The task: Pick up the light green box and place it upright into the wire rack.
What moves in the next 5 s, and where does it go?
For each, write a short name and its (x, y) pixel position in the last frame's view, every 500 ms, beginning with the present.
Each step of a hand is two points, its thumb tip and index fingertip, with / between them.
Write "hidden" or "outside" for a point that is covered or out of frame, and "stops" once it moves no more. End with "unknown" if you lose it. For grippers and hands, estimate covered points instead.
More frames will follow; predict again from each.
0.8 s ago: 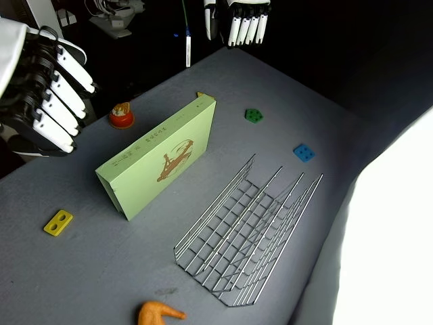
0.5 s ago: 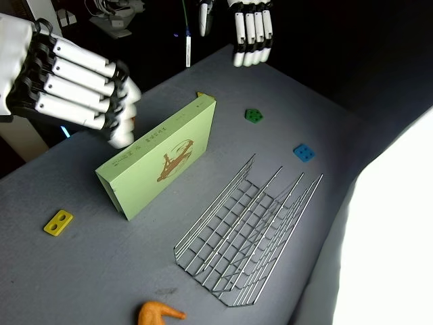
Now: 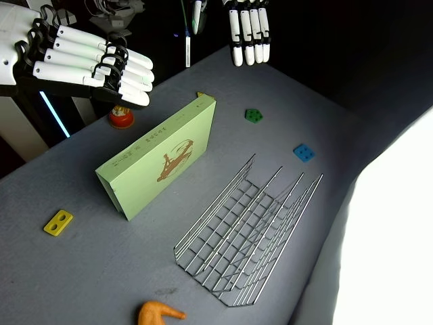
light green box: (160, 154) (160, 154) (160, 154) (160, 154) (160, 154) (160, 154) (160, 154) (151, 149) (157, 150) (180, 146) (205, 139)
left robot hand: (87, 83)/(152, 64) (87, 96)/(162, 68) (110, 115)/(188, 110) (132, 125)/(205, 132) (146, 129)/(214, 141) (150, 132)/(217, 145) (149, 134)/(217, 148) (151, 136)/(187, 145) (155, 132)/(188, 141) (174, 118)/(217, 126) (197, 101)/(250, 108)
right robot hand: (196, 34)/(238, 66) (193, 34)/(235, 66) (192, 34)/(235, 67) (192, 35)/(234, 67) (191, 35)/(233, 67) (191, 35)/(232, 67) (189, 35)/(231, 68) (186, 35)/(227, 68) (187, 35)/(227, 68) stops

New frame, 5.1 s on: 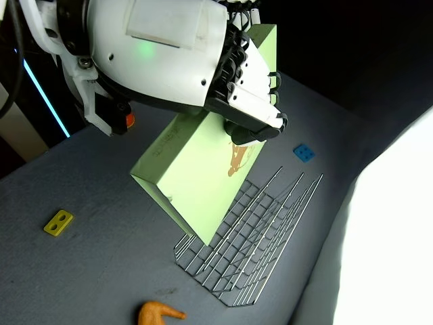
light green box: (210, 138) (224, 157) (229, 164) (224, 172) (222, 177) (226, 189) (230, 194) (230, 197) (232, 202) (237, 205) (236, 204)
left robot hand: (202, 98)/(257, 105) (217, 124)/(272, 130) (223, 135)/(277, 140) (221, 151)/(273, 156) (221, 160)/(266, 163) (225, 175)/(265, 179) (229, 180)/(268, 185) (229, 183)/(267, 187) (228, 189)/(269, 193) (224, 192)/(277, 196) (211, 190)/(273, 190)
right robot hand: (190, 35)/(230, 68) (192, 35)/(233, 68) (193, 35)/(234, 67) (194, 35)/(235, 67) stops

